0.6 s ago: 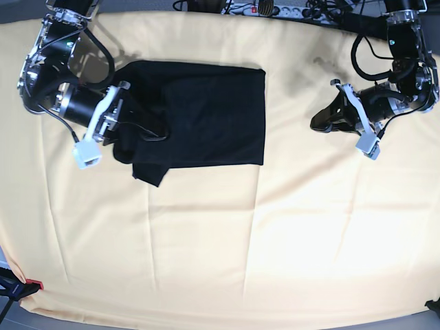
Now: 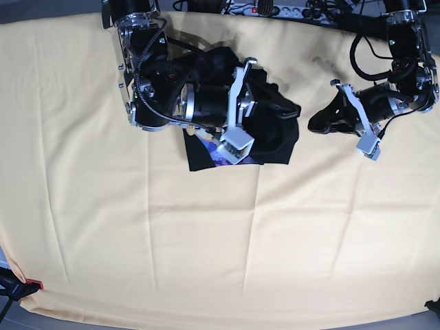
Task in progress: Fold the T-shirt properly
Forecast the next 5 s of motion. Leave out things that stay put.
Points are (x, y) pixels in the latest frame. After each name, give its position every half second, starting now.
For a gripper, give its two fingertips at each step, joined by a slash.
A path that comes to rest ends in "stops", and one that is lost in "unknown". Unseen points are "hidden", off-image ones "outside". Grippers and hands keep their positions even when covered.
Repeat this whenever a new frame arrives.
black printed T-shirt: (236, 113) (232, 115) (227, 117) (227, 120) (232, 119) (234, 117) (234, 117) (242, 115) (252, 112) (256, 109) (256, 109)
robot's left gripper: (308, 132)/(307, 131) (308, 131)/(308, 131) (317, 130)/(317, 130) (318, 130)/(317, 130) (318, 130)/(317, 130) (318, 130)/(317, 130) (318, 130)/(318, 130) (315, 132)/(315, 131) (315, 129)/(315, 128) (264, 62)/(263, 62) (283, 83)/(283, 82)
robot's right gripper: (287, 117)/(287, 117) (267, 159)/(267, 159) (249, 163)/(249, 163) (259, 167)/(259, 167) (276, 172)/(276, 172) (249, 173)/(249, 173) (153, 178)/(153, 178) (215, 113)/(215, 113) (298, 104)/(298, 104) (230, 179)/(230, 179) (206, 143)/(206, 143)

